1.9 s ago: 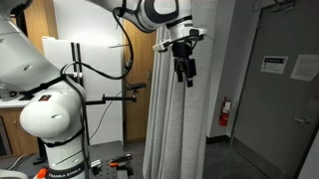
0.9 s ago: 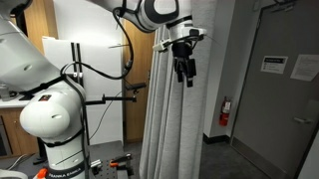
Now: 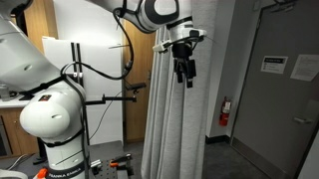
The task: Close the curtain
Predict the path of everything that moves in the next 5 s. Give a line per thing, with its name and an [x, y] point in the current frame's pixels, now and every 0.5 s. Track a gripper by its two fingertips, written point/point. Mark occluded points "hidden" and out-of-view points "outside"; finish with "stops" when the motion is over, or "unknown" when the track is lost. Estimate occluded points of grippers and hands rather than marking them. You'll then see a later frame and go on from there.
gripper: [190, 87]/[181, 83] [185, 93]/[176, 88] [184, 100]/[175, 94] [191, 100]/[182, 94] [187, 98]/[178, 91] [188, 98]/[179, 91] [188, 86]/[180, 79] [187, 74]/[178, 70] [203, 78]/[192, 76] [207, 85]/[201, 84] [207, 89]/[207, 89]

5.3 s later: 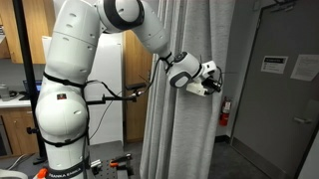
grey curtain: [185, 89] [197, 89] [209, 90] [222, 90] [234, 91] [235, 91] stops
gripper: [219, 91]/[219, 90] [246, 91]/[246, 91] [263, 91]/[263, 91] [305, 93]/[305, 93] outside outside outside outside outside outside outside

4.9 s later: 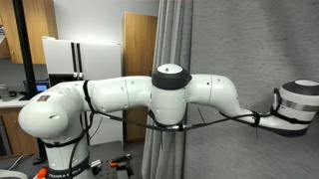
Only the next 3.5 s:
grey curtain: [238, 91] [236, 91] [235, 91] [234, 91] [231, 89] [225, 87] [221, 87] [222, 87]
gripper: outside outside outside outside [317, 122]/[295, 123] [304, 105]/[280, 106] [292, 93]/[269, 93] [294, 97]/[270, 97]

